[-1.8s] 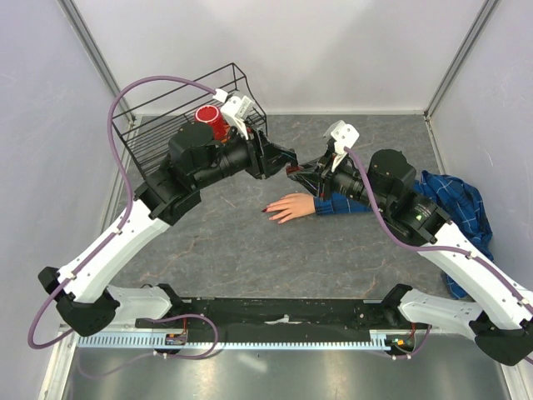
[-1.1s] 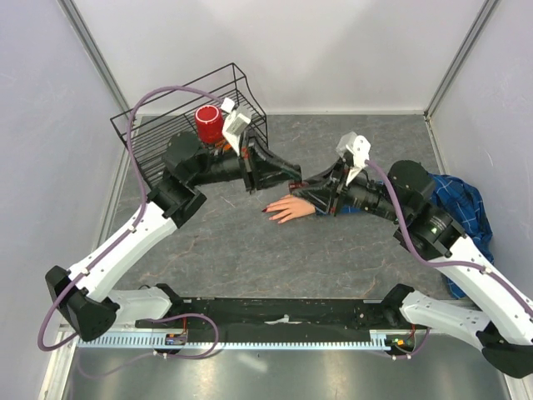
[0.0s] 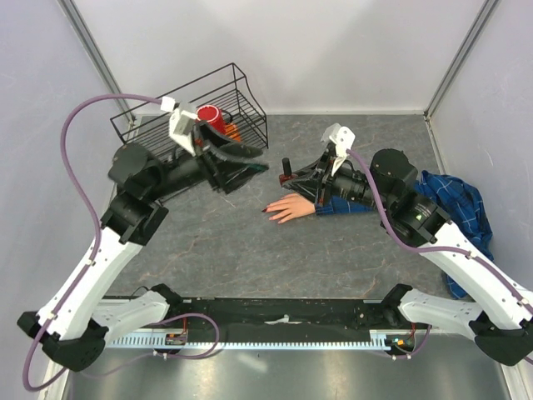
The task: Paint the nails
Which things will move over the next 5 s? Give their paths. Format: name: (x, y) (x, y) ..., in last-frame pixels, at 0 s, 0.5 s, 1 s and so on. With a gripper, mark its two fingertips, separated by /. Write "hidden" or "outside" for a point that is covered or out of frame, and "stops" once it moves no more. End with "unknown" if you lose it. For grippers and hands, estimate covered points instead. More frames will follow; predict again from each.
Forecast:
red nail polish bottle with black cap: (286, 173) (291, 166) (291, 166) (286, 194) (280, 197) (283, 176) (290, 164) (288, 185) (286, 199) (285, 178) (290, 174)
robot's left gripper: (264, 150)/(269, 163) (288, 153)/(298, 157) (296, 157)/(297, 158) (291, 198)/(290, 200) (286, 185)/(277, 203) (279, 158)/(286, 174) (291, 151)/(300, 159) (303, 172)/(303, 172) (294, 197)/(285, 215) (278, 152)/(285, 165) (291, 155)/(300, 164)
robot's right gripper: (286, 181)/(288, 176) (291, 173)/(294, 169) (291, 173)/(294, 169) (281, 215)/(281, 210) (278, 206)/(278, 200) (283, 179)/(285, 173) (287, 171)/(290, 166) (289, 182)/(292, 177) (280, 212)/(280, 206) (285, 184)/(287, 179) (289, 180)/(292, 175)

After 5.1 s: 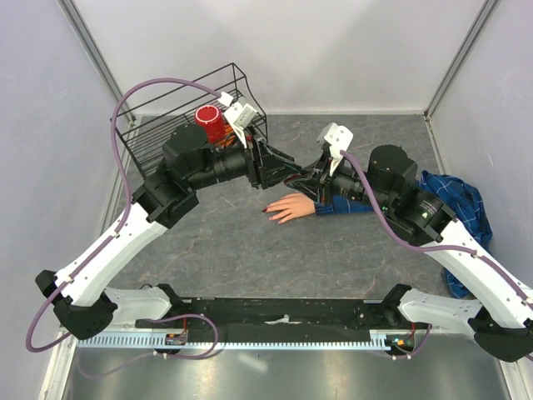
red nail polish bottle with black cap: (291, 173) (295, 177) (281, 201) (282, 175) (286, 165) (284, 192) (283, 190) (284, 167) (284, 175) (278, 190) (281, 177)
robot's left gripper: (295, 160)/(301, 166) (304, 167)/(304, 167) (296, 202)/(291, 209) (273, 152)/(280, 169) (286, 154)/(294, 160) (296, 181)/(296, 181) (294, 172)/(292, 193) (279, 146)/(288, 154) (295, 157)/(295, 157) (285, 188)/(284, 189) (265, 146)/(275, 156)
robot's right gripper: (289, 179)/(292, 175) (292, 184)/(295, 179) (281, 223)/(279, 217) (279, 181)/(281, 177) (285, 170)/(289, 166) (282, 197)/(282, 192) (280, 200)/(280, 193) (285, 174)/(288, 169) (286, 173)/(289, 169) (276, 206)/(277, 201) (282, 181)/(284, 176)

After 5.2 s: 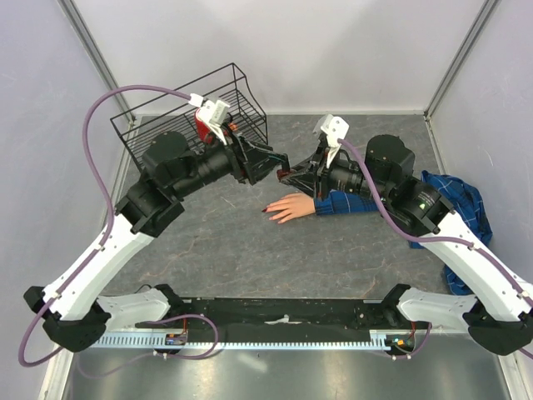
red nail polish bottle with black cap: (284, 168) (288, 168) (292, 185) (285, 183) (284, 178) (284, 179) (284, 185) (284, 186) (286, 174) (285, 188) (284, 187)
robot's left gripper: (273, 147)/(284, 154) (295, 157)/(297, 159) (297, 193)/(297, 193) (288, 163)/(285, 180) (278, 150)/(287, 159) (297, 165)/(298, 165) (295, 199)/(295, 199) (275, 157)/(278, 174) (287, 164)/(294, 171) (297, 182)/(297, 182) (285, 162)/(284, 178)
robot's right gripper: (284, 176)/(287, 171) (289, 174)/(292, 169) (288, 207)/(288, 201) (281, 196)/(282, 190) (282, 187)/(284, 181) (284, 185)/(286, 180) (283, 216)/(283, 210) (283, 194)/(285, 188) (285, 180)/(287, 175) (286, 196)/(287, 190) (283, 198)/(284, 192)

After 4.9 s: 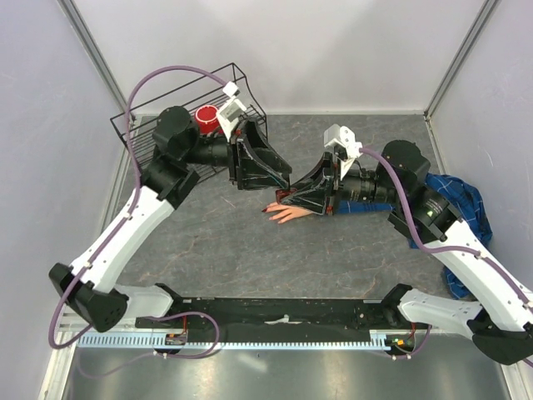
red nail polish bottle with black cap: (284, 189) (285, 181) (289, 181) (284, 191) (282, 180) (285, 175) (283, 201) (285, 192) (290, 179) (293, 194) (286, 194)
robot's left gripper: (290, 169)/(287, 181) (283, 156)/(291, 166) (301, 171)/(301, 171) (295, 176)/(292, 182) (266, 152)/(274, 165) (294, 166)/(294, 166) (292, 199)/(291, 200) (283, 161)/(287, 183) (293, 168)/(298, 173) (296, 195)/(296, 195) (289, 165)/(295, 184)
robot's right gripper: (283, 199)/(284, 193) (284, 190)/(286, 184) (287, 190)/(289, 185) (282, 201)/(283, 196) (282, 189)/(284, 183) (284, 180)/(287, 175) (277, 213)/(276, 206) (279, 203)/(280, 197) (288, 183)/(291, 177) (290, 209)/(290, 203) (285, 201)/(287, 195)

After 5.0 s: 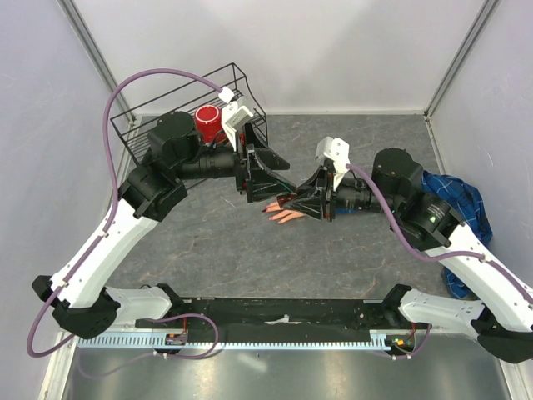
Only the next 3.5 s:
red nail polish bottle with black cap: (286, 194) (286, 188) (269, 189) (247, 196) hidden hidden hidden (225, 223)
robot's left gripper: (290, 166)/(296, 186) (289, 171)/(295, 179) (278, 168)/(278, 168) (233, 207)/(233, 207) (224, 205)/(224, 205) (222, 213)/(222, 213) (214, 217)/(228, 211) (215, 178)/(238, 171)
robot's right gripper: (285, 202)/(286, 196) (287, 190)/(290, 185) (283, 194)/(302, 167) (291, 203)/(314, 181) (294, 211)/(317, 190) (294, 211)/(317, 190) (293, 210)/(316, 189) (308, 189)/(338, 175)

